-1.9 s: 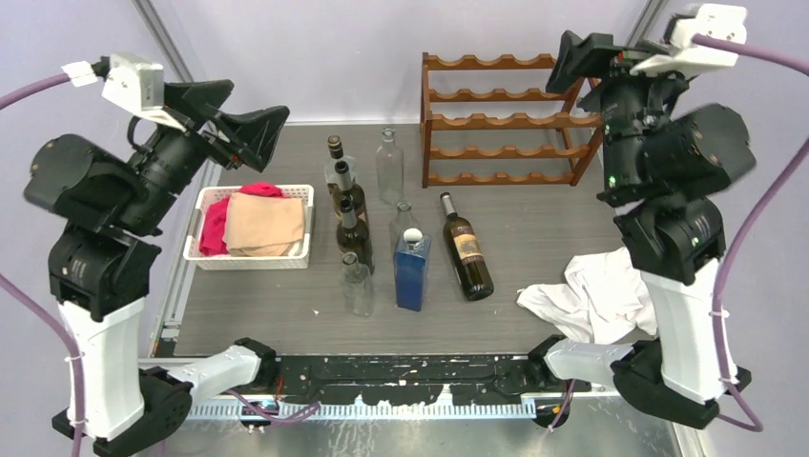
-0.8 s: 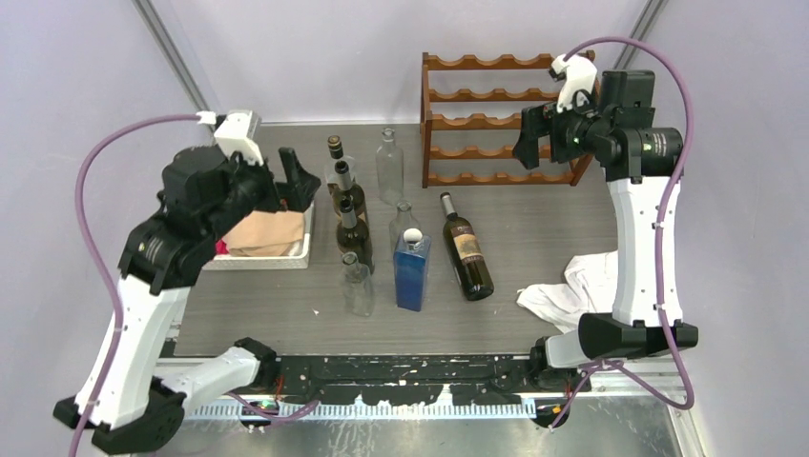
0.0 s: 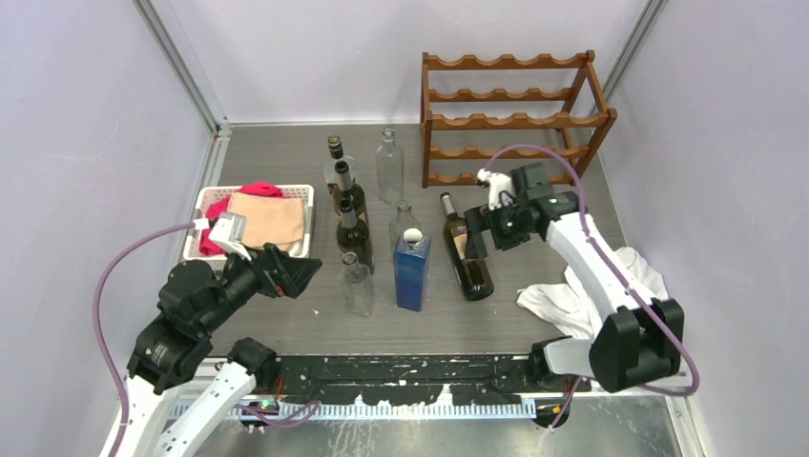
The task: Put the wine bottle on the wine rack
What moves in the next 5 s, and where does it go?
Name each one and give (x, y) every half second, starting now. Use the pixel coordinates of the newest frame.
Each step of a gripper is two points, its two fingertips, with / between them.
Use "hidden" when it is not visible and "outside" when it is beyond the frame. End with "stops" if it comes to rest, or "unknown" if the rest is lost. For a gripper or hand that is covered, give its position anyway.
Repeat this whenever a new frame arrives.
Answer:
dark wine bottle with tan label: (466, 251) (466, 251) (480, 247) (493, 243) (507, 230) (520, 172) (530, 123) (530, 106) (524, 107) (481, 99) (455, 91)
robot's left gripper: (290, 253)/(320, 258) (287, 253)/(317, 257) (292, 245)/(319, 255) (311, 227)/(331, 243) (350, 189)/(364, 206) (453, 176)/(480, 204) (479, 168)/(516, 184) (491, 155)/(528, 160) (500, 161)/(529, 161) (471, 146)/(495, 138) (452, 134)/(470, 124)
robot's right gripper: (467, 255)/(496, 244) (450, 251)/(482, 244) (455, 257)/(482, 250) (475, 243)/(501, 244) (488, 236)/(510, 239) (507, 170)/(524, 178) (519, 108)/(523, 128) (511, 104)/(514, 124) (502, 113)/(511, 130) (500, 119)/(513, 133) (504, 152)/(528, 143)

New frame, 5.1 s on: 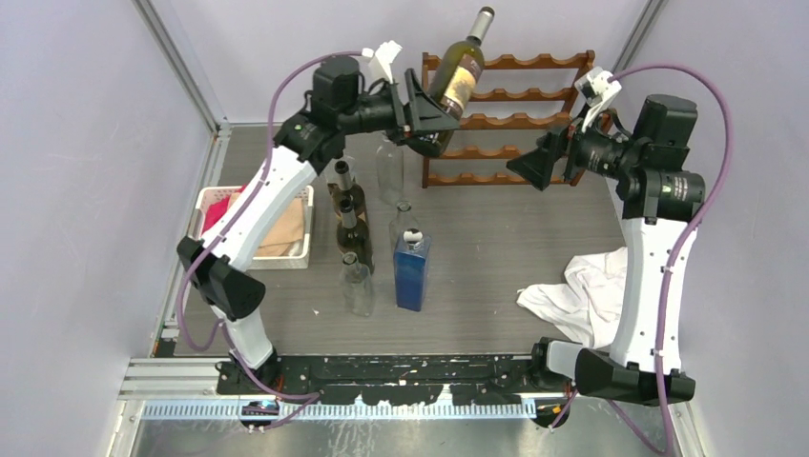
dark wine bottle with tan label: (451, 90) (439, 121) (451, 144) (464, 164) (476, 180) (479, 187) (485, 182) (490, 178) (491, 172) (499, 148) (508, 124)
robot's left gripper: (440, 133)/(456, 123) (425, 161)/(437, 152) (434, 175)/(445, 167) (450, 195)/(462, 190) (455, 206)/(468, 203) (455, 212)/(467, 209) (459, 206)/(469, 204) (460, 193)/(471, 195) (460, 188)/(467, 190) (454, 171)/(462, 170) (442, 158)/(455, 157)
robot's right gripper: (509, 161)/(536, 140) (529, 169)/(544, 123) (527, 163)/(537, 111) (526, 156)/(530, 106) (529, 163)/(523, 126) (528, 163)/(524, 148) (542, 162)/(540, 145) (553, 161)/(553, 144) (556, 164)/(556, 147) (561, 162)/(565, 144) (561, 156)/(571, 140)

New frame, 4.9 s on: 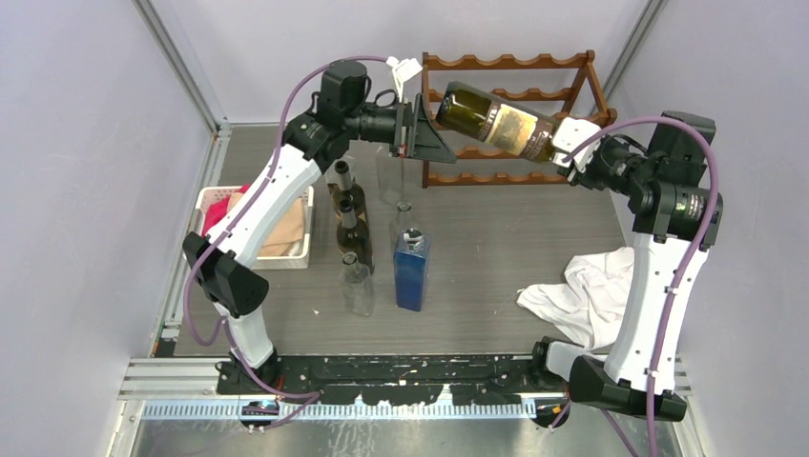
dark wine bottle with tan label: (506, 126) (521, 112) (531, 145) (529, 185) (536, 205) (551, 210) (566, 204) (566, 192) (560, 177) (555, 165) (554, 159)
robot's left gripper: (443, 158)/(456, 157) (420, 150)/(433, 159) (327, 186)/(356, 210) (259, 227)/(301, 238) (251, 236)/(294, 246) stops
robot's right gripper: (561, 157)/(570, 140) (563, 156)/(575, 144) (543, 208)/(555, 202) (535, 242)/(546, 239) (540, 262)/(550, 260) (556, 266)/(566, 266) (566, 249)/(576, 250) (567, 236)/(576, 239) (558, 218)/(567, 221) (547, 200)/(557, 203) (549, 189)/(572, 196)

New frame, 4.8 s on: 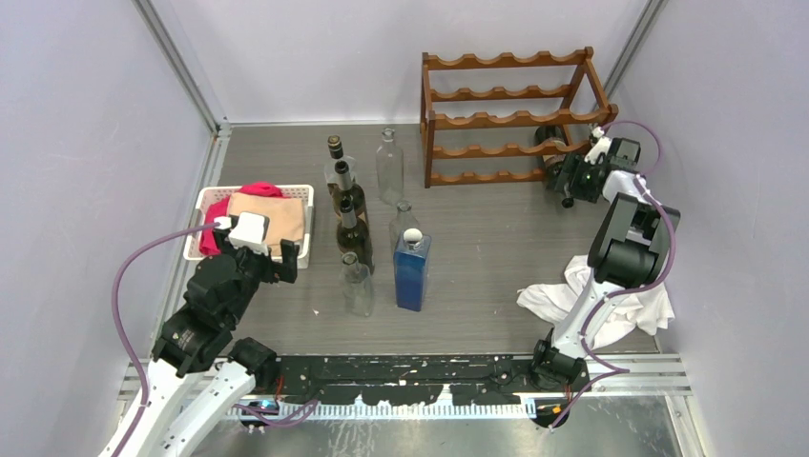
dark wine bottle with tan label: (554, 159) (555, 159) (555, 159) (555, 159) (555, 156) (553, 149) (550, 140) stops
robot's right gripper: (547, 187)/(569, 194) (561, 191)/(584, 195) (560, 206)/(572, 209) (562, 204)/(576, 207) (562, 206)/(573, 208) (558, 207)/(568, 209) (557, 193)/(566, 195) stops

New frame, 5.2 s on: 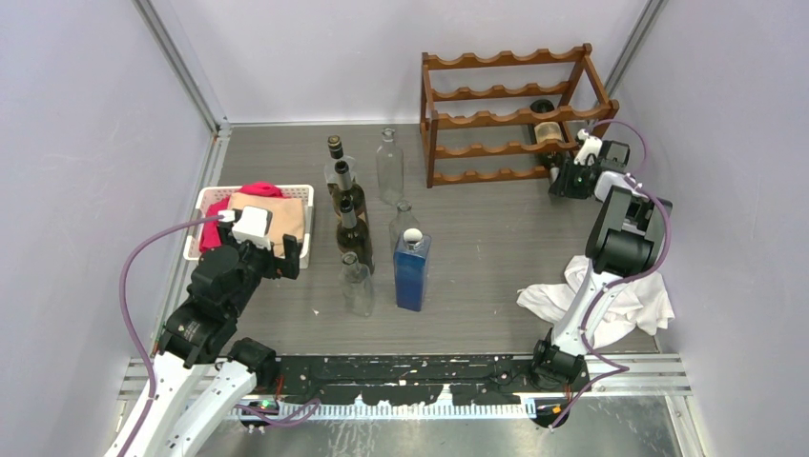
dark wine bottle with tan label: (547, 135) (547, 134) (547, 134) (548, 134) (548, 135) (550, 139) (555, 156) (554, 164) stops
wooden wine rack: (512, 116) (513, 115) (513, 115) (513, 114) (513, 114) (514, 118) (517, 136) (518, 145) stops
robot's left gripper: (260, 233)/(300, 242) (260, 233)/(301, 242) (258, 233)/(299, 242) (258, 233)/(299, 243) (259, 233)/(300, 243) (259, 233)/(300, 243) (258, 233)/(299, 243) (259, 233)/(300, 243) (275, 231)/(312, 244) (302, 241)/(327, 252) (310, 244)/(331, 249)
robot's right gripper: (551, 191)/(560, 192) (545, 193)/(564, 196) (559, 191)/(590, 187) (529, 137)/(547, 153) (540, 108)/(539, 136) (540, 111)/(539, 119) (543, 130)/(541, 139) (552, 132)/(549, 165) (519, 200)/(540, 206) (493, 260)/(506, 232) (450, 270)/(455, 229)

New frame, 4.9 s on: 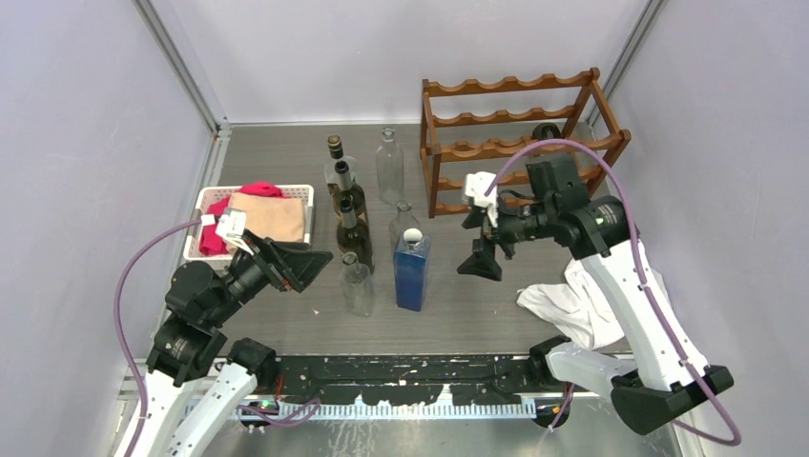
blue square glass bottle: (411, 270) (411, 270) (415, 270) (444, 264) (473, 258) (488, 259) (489, 259) (490, 260) (486, 268) (478, 283) (470, 295)
robot's left gripper: (310, 244)/(331, 250) (314, 238)/(332, 242) (321, 240)/(338, 246) (339, 228)/(350, 242) (431, 264)/(448, 303) (454, 246)/(474, 285) (467, 251)/(488, 288) (465, 262)/(484, 292) (470, 268)/(482, 290) (456, 281)/(462, 303) (457, 286)/(461, 308)
robot's right gripper: (458, 268)/(462, 226) (412, 268)/(423, 229) (410, 267)/(416, 240) (475, 247)/(484, 228) (502, 210)/(514, 204) (508, 225)/(517, 224) (509, 226)/(517, 226) (511, 227)/(519, 227) (518, 232)/(526, 233) (547, 234)/(565, 224) (526, 291)/(530, 257)

